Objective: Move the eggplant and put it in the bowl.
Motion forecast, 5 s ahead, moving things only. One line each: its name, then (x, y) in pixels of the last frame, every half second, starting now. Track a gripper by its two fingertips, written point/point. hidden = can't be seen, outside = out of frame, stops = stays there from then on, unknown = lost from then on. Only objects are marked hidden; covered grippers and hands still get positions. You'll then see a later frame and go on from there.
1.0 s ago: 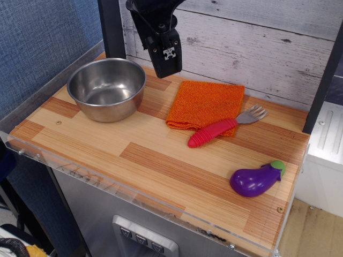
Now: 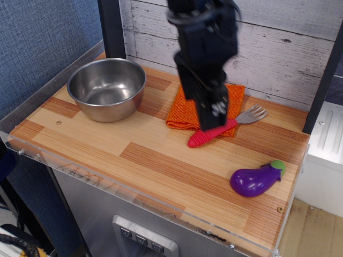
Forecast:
purple toy eggplant: (257, 180) (257, 180) (257, 180) (257, 180) (257, 180) (257, 180) (260, 183) (244, 138) (228, 93) (151, 43) (116, 42)
black robot gripper: (213, 127)/(191, 98) (228, 169)/(205, 138) (239, 195)/(215, 164) (257, 200)/(230, 170) (272, 188)/(244, 158) (268, 196)/(243, 166) (263, 203)/(245, 177) (248, 156)/(230, 133) (234, 109)/(215, 89) (158, 60)/(140, 42) (125, 57)/(107, 42)

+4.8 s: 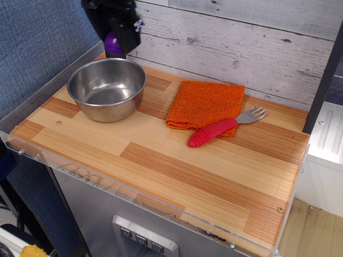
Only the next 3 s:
purple toy eggplant: (123, 35) (107, 53) (103, 81) (102, 91) (101, 98) stops
black robot gripper: (131, 50)/(113, 35) (115, 67)/(97, 53) (110, 95)/(94, 80) (109, 103)/(91, 89) (110, 103)/(89, 90) (113, 92)/(90, 79) (116, 81)/(91, 68)

